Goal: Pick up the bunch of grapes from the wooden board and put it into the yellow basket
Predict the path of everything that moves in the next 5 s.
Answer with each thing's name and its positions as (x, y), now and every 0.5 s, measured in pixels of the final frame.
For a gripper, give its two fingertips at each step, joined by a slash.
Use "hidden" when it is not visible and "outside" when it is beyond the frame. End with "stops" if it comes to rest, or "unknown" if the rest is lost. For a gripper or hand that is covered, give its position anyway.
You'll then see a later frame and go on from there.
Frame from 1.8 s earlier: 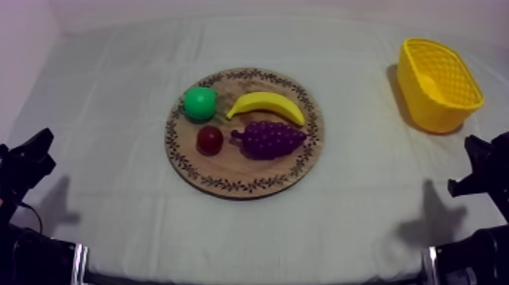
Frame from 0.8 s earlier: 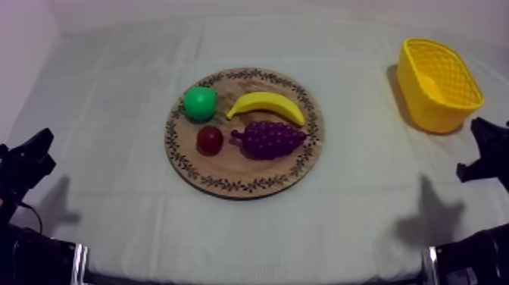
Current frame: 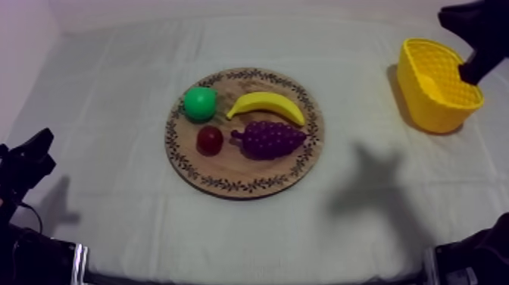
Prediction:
purple bunch of grapes: (270, 140) (270, 140) (270, 140) (270, 140) (270, 140) (270, 140) (270, 140) (270, 140) (269, 138) (276, 111) (310, 67)
robot's right gripper: (449, 19)/(449, 19) outside (332, 8)/(333, 8) (288, 38)/(288, 38) (267, 79)/(275, 52) (271, 102)/(284, 49) (282, 136)/(288, 86) (271, 157)/(278, 110) (264, 153)/(273, 112) (271, 142)/(276, 114) (306, 58)/(321, 30)

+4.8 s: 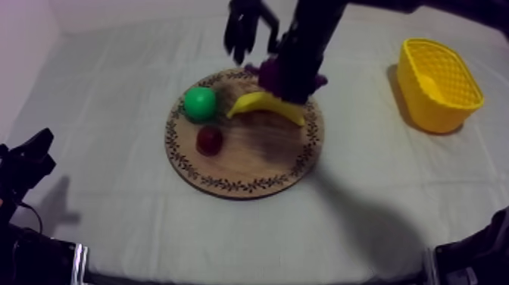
purple bunch of grapes: (286, 77) (346, 52) (405, 27) (449, 28) (451, 54) (434, 74) (425, 83) stops
robot's right gripper: (284, 94)/(294, 64) (341, 21)/outside (397, 2)/outside (441, 21)/(469, 22) (438, 56)/(463, 56) (422, 66)/(456, 64) (431, 54)/(467, 52) (460, 53)/(490, 52) (480, 61)/(507, 61) (477, 96)/(499, 95) (473, 126)/(486, 125)

